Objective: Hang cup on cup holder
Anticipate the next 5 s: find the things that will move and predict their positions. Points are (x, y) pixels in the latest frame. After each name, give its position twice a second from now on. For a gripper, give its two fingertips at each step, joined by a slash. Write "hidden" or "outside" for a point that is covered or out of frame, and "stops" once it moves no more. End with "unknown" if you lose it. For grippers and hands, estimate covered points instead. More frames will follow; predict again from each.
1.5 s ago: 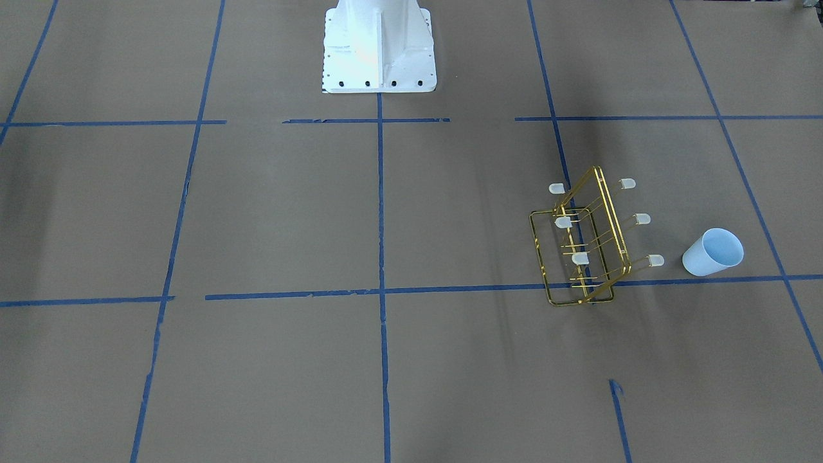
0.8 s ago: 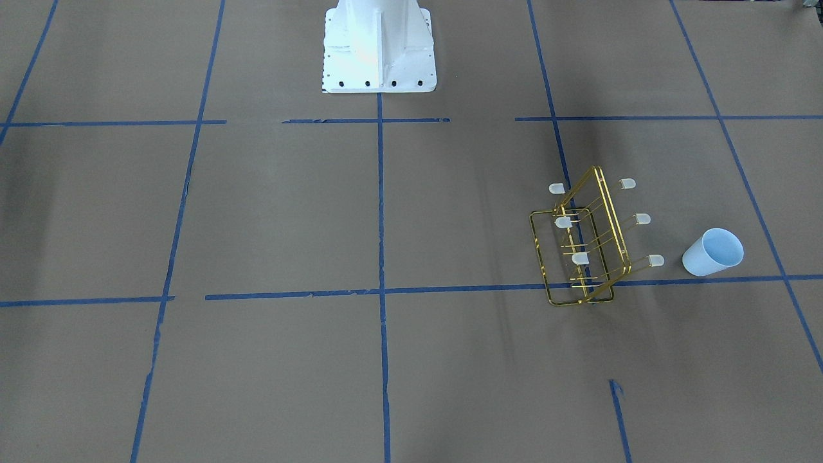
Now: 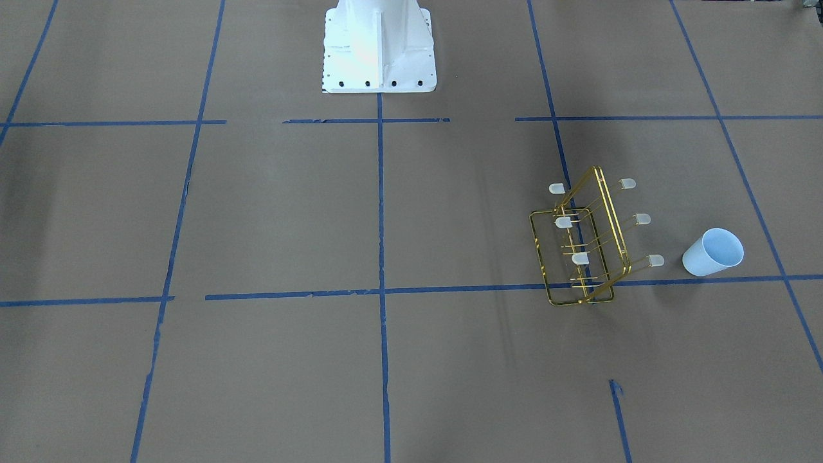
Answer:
robot's left gripper: outside outside (806, 186)/(755, 191) (750, 188)/(708, 197) (733, 201)/(697, 214) (729, 209)/(693, 222) (726, 223)/(690, 238) (728, 233)/(694, 249) (729, 240)/(696, 257) (718, 244)/(684, 260) (722, 245)/(689, 261)

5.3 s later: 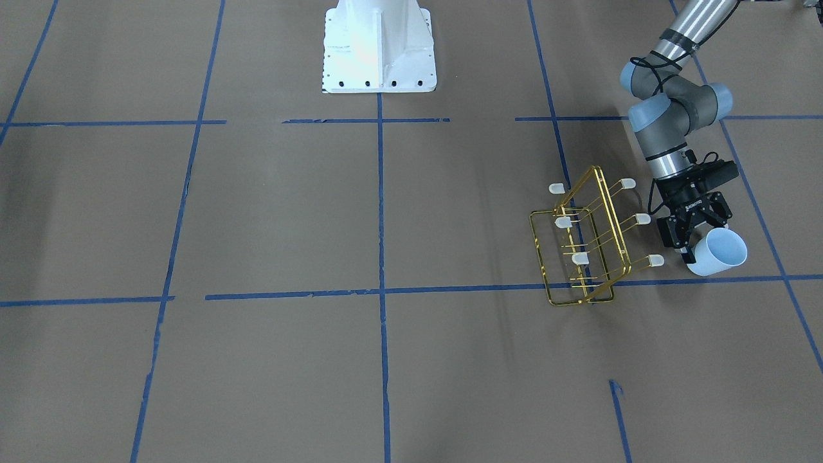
light blue cup: (716, 252) (717, 252) (719, 252) (741, 252) (770, 251) (801, 217) (812, 183) (795, 156) (775, 141) (751, 137) (727, 134)
robot's left gripper: (726, 245)/(692, 262) (731, 249)/(698, 267) (732, 255)/(700, 274) (740, 259)/(710, 277) (775, 265)/(749, 278) outside/(805, 239) outside/(813, 188) (793, 173)/(811, 158) (737, 157)/(775, 140) (717, 150)/(769, 139) (699, 146)/(751, 144)

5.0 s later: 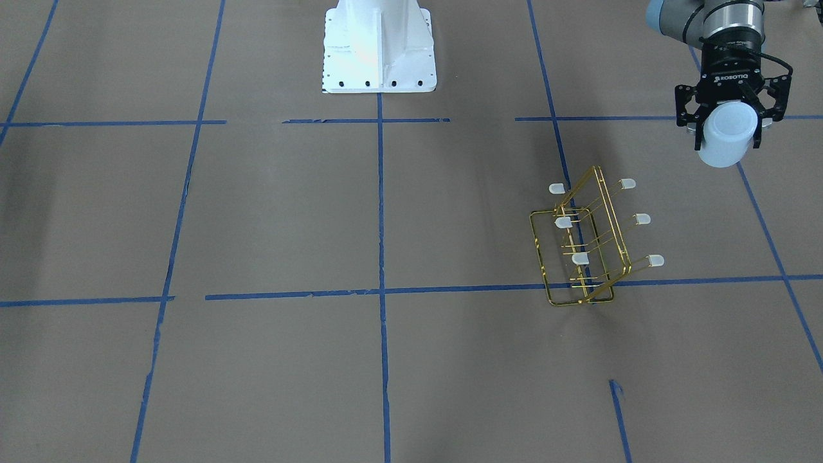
light blue cup: (727, 134) (703, 134) (681, 143) (662, 153) (655, 160) (648, 167) (644, 171) (642, 175) (632, 187) (621, 198) (621, 198)
robot's left gripper: (699, 146)/(751, 144) (681, 143)/(728, 145) (659, 155)/(701, 157) (642, 162)/(683, 164) (636, 167)/(676, 169) (629, 175)/(668, 177) (629, 180)/(668, 182) (626, 184)/(664, 185) (618, 183)/(670, 185) (620, 182)/(676, 184) (659, 183)/(728, 178)

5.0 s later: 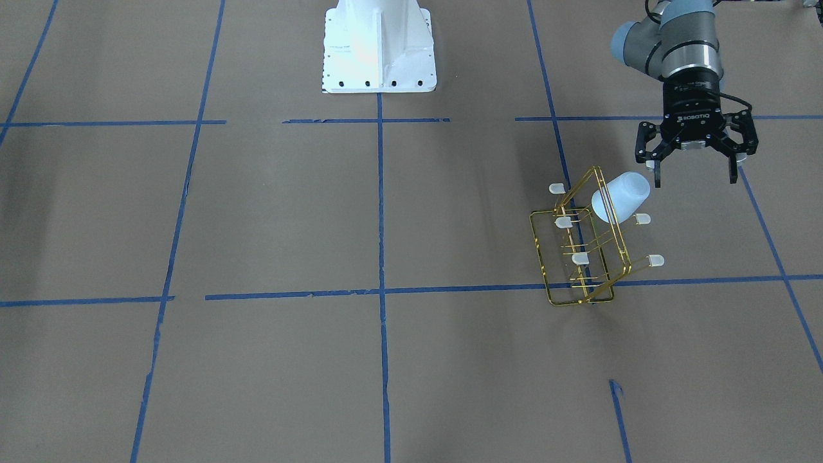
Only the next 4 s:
robot's left gripper: (659, 183)/(729, 178) (715, 186)/(778, 172) (794, 196)/outside outside outside outside outside outside outside

